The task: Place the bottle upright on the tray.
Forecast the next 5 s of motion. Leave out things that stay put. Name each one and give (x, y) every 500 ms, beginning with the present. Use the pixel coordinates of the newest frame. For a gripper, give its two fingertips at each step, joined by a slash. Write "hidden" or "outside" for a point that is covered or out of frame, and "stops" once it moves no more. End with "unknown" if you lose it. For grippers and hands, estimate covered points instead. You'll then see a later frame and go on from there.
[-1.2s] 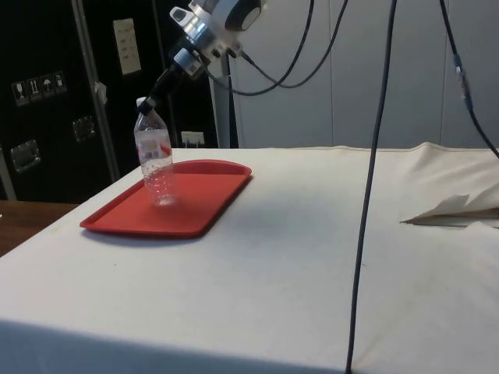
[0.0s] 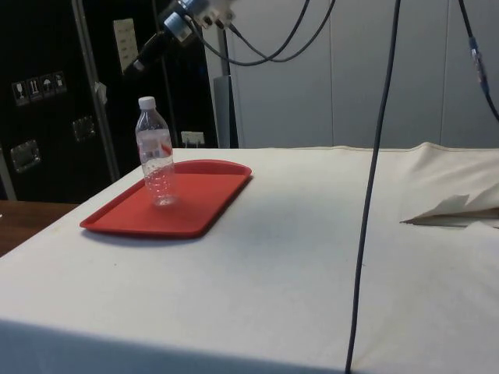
black two-finger robot gripper: (125, 73)/(128, 77) (122, 62)/(125, 67) (126, 56)/(129, 62) (132, 57)/(141, 64) (138, 58)/(151, 67) (142, 61)/(156, 70) (145, 63)/(161, 73) (147, 65)/(166, 75) (150, 67)/(172, 78) (153, 69)/(178, 80) (156, 68)/(184, 82)

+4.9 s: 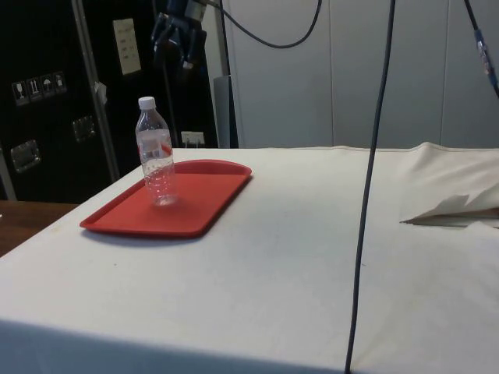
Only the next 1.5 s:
black two-finger robot gripper: (155, 69)/(183, 82) (160, 68)/(189, 83) (163, 65)/(194, 77) (167, 63)/(198, 72)

